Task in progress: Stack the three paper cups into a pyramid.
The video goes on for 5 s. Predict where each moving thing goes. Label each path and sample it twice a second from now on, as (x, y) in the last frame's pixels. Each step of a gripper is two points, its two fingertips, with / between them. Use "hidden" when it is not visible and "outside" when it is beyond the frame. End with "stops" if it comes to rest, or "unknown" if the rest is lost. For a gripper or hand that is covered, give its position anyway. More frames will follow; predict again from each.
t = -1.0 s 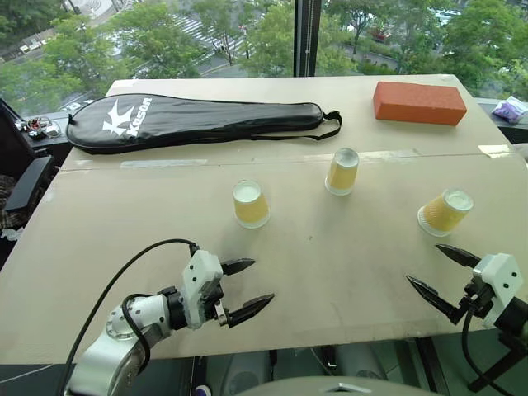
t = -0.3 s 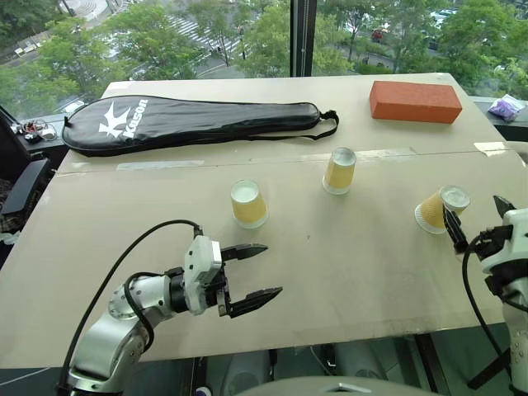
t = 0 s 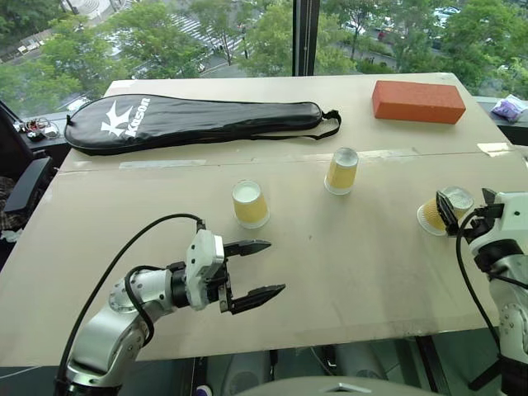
yellow paper cup: (444, 211) (443, 208) (344, 220) (313, 219) (314, 217) (314, 217) (314, 217) (314, 217) (314, 217) (311, 218) (309, 217)
yellow paper cup: (340, 172) (340, 172) (340, 172) (340, 172) (340, 172) (338, 172) (337, 172) (348, 173) (387, 186) (360, 232) (346, 228)
left gripper: (271, 244)/(285, 285) (274, 242)/(289, 283) (245, 258)/(259, 298) (232, 267)/(249, 306) (231, 263)/(249, 301) (223, 256)/(242, 295) (220, 250)/(241, 289) (226, 242)/(247, 282) (235, 243)/(253, 284) (238, 247)/(253, 288) (233, 248)/(250, 288)
right gripper: (436, 191)/(482, 188) (435, 193)/(466, 189) (333, 217)/(356, 196) (300, 222)/(318, 195) (317, 194)/(339, 158) (314, 171)/(340, 143) (316, 159)/(343, 137) (334, 171)/(358, 155) (372, 187)/(398, 168) (346, 233)/(369, 210) (332, 230)/(354, 206)

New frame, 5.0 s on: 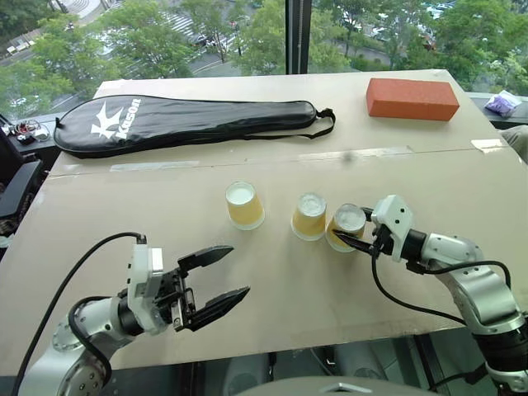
yellow paper cup: (309, 217) (315, 217) (315, 217) (315, 217) (315, 217) (318, 217) (325, 212) (326, 212) (322, 215) stops
yellow paper cup: (346, 228) (352, 224) (354, 225) (357, 225) stops
yellow paper cup: (249, 205) (249, 205) (249, 205) (259, 202) (312, 191) (337, 193) (352, 186) (354, 187) (355, 184) (346, 168) (350, 180)
left gripper: (233, 248)/(250, 288) (224, 236)/(244, 271) (226, 200)/(249, 221) (247, 189)/(266, 203) (307, 175)/(319, 192) (338, 177)/(346, 196) (353, 170)/(361, 191) (356, 172)/(363, 191) (355, 167)/(365, 183) (348, 154)/(358, 168) (351, 166)/(360, 182)
right gripper: (332, 230)/(354, 206) (342, 230)/(361, 197) (361, 248)/(379, 205) (369, 262)/(390, 217) (369, 268)/(394, 226) (367, 278)/(394, 235) (379, 285)/(409, 241) (383, 284)/(415, 241) (384, 278)/(416, 237) stops

